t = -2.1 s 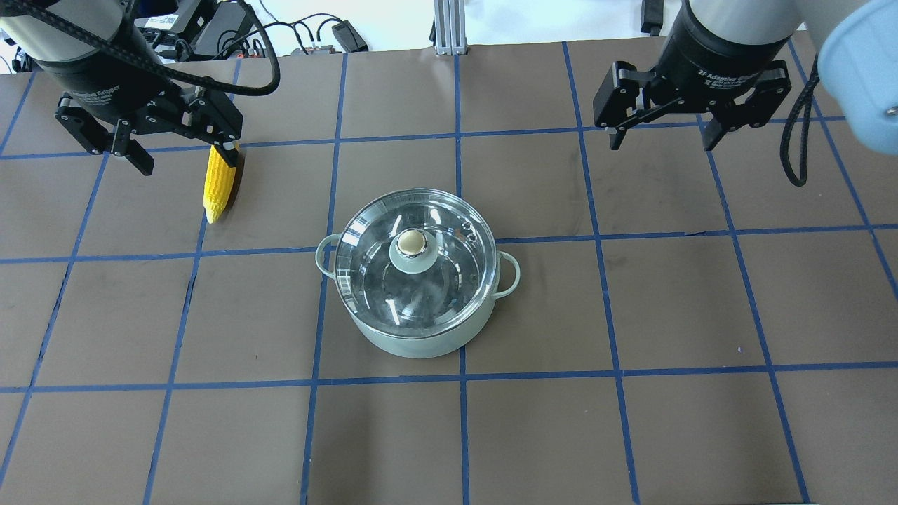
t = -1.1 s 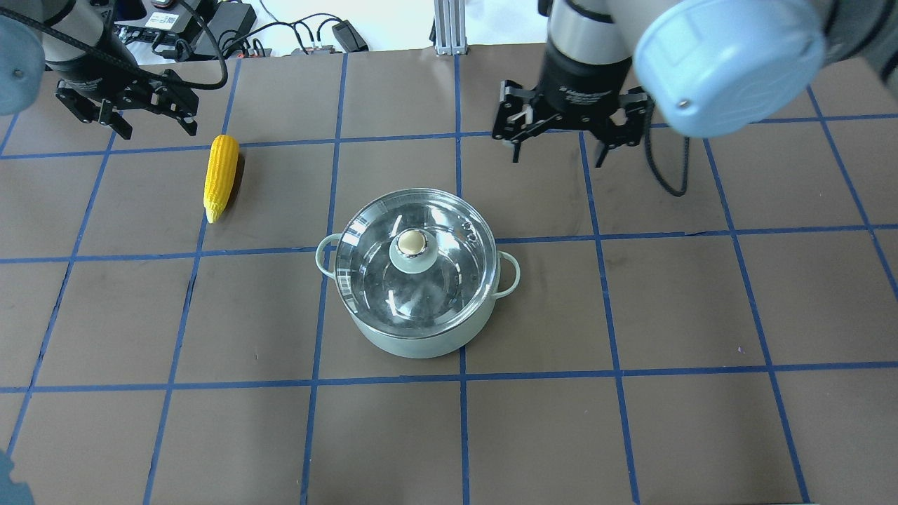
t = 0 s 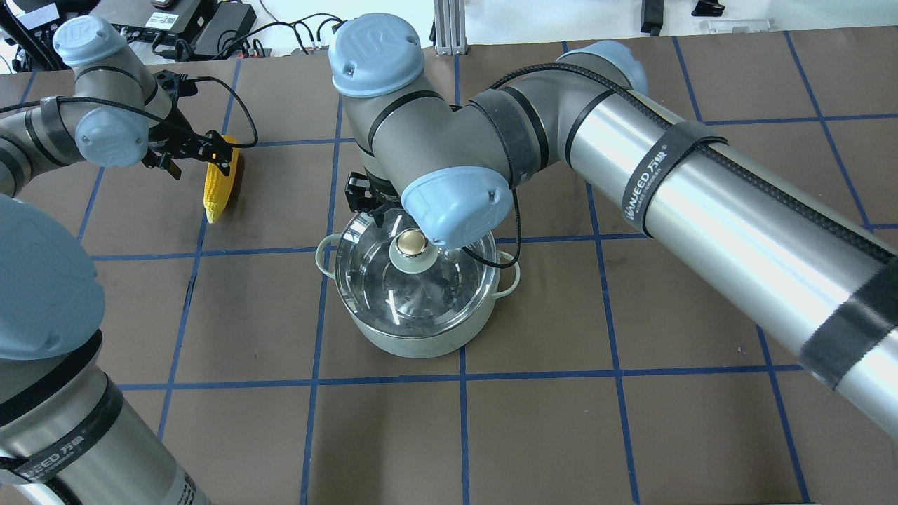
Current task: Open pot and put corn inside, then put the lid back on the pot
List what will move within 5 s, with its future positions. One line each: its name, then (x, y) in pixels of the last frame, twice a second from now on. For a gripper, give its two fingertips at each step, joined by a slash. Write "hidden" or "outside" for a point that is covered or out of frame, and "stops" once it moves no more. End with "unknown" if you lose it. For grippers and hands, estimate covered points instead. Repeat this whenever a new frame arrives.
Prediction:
yellow corn cob: (220, 178) (220, 178) (217, 179) (207, 177) (190, 156) (238, 131) (320, 149) (381, 222) (405, 269) (410, 273) (415, 275)
glass pot lid with knob: (415, 261) (415, 261) (416, 261) (417, 260) (431, 239) (537, 195) (629, 188) stops
robot's left gripper: (182, 175)/(226, 172) (187, 179)/(231, 173) (190, 182)/(233, 175) (198, 179)/(219, 176) (181, 159)/(203, 156) (232, 130)/(250, 127) (317, 137)/(337, 132) (385, 214)/(404, 209) (396, 258)/(415, 253) (400, 263)/(418, 260) (377, 254)/(433, 243)
robot's right gripper: (376, 223)/(435, 232) (383, 244)/(436, 252) (390, 247)/(431, 253) (394, 245)/(425, 250) (401, 218)/(435, 223) (509, 172)/(548, 177) (609, 165)/(651, 170) stops

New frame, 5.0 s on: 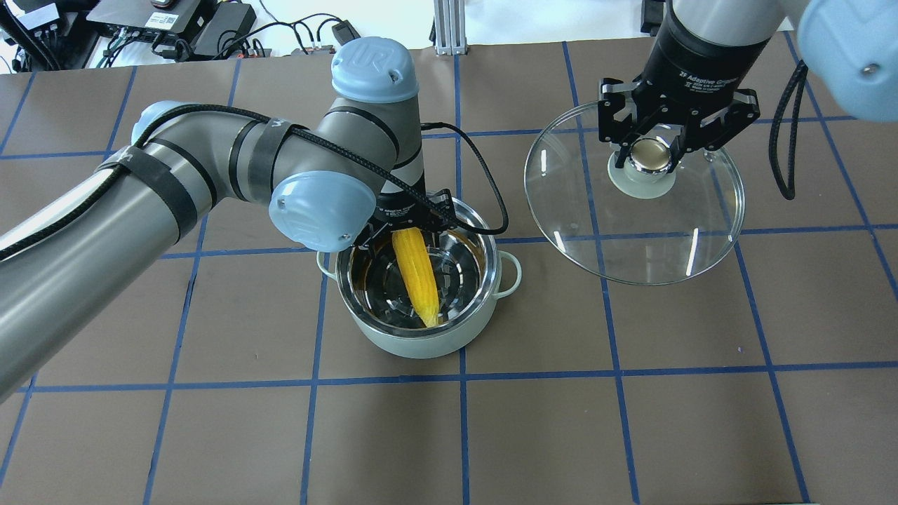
glass pot lid with knob: (634, 192) (634, 194) (607, 199) (467, 228) (421, 248) (414, 257) stops
robot's left gripper: (377, 254)/(432, 244) (328, 183)/(390, 178) (219, 117)/(289, 114) (190, 110)/(263, 107) (190, 112)/(264, 109) (189, 115)/(263, 112) stops
robot's right gripper: (614, 170)/(656, 175) (614, 171)/(656, 176) (597, 175)/(638, 180) (445, 199)/(481, 203) (396, 224)/(429, 229) (390, 239)/(422, 243) (392, 245)/(424, 248) (392, 247)/(423, 250) (392, 247)/(423, 250) (387, 242)/(426, 246) (393, 208)/(454, 218)

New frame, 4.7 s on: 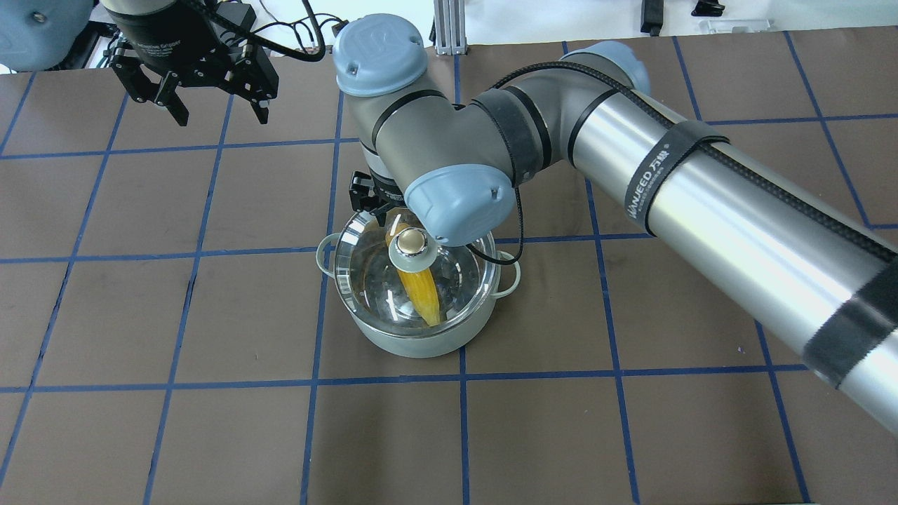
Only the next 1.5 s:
robot's right gripper: (379, 227)/(438, 235) (435, 185)/(501, 198) (562, 164)/(642, 178) (593, 158)/(674, 169)

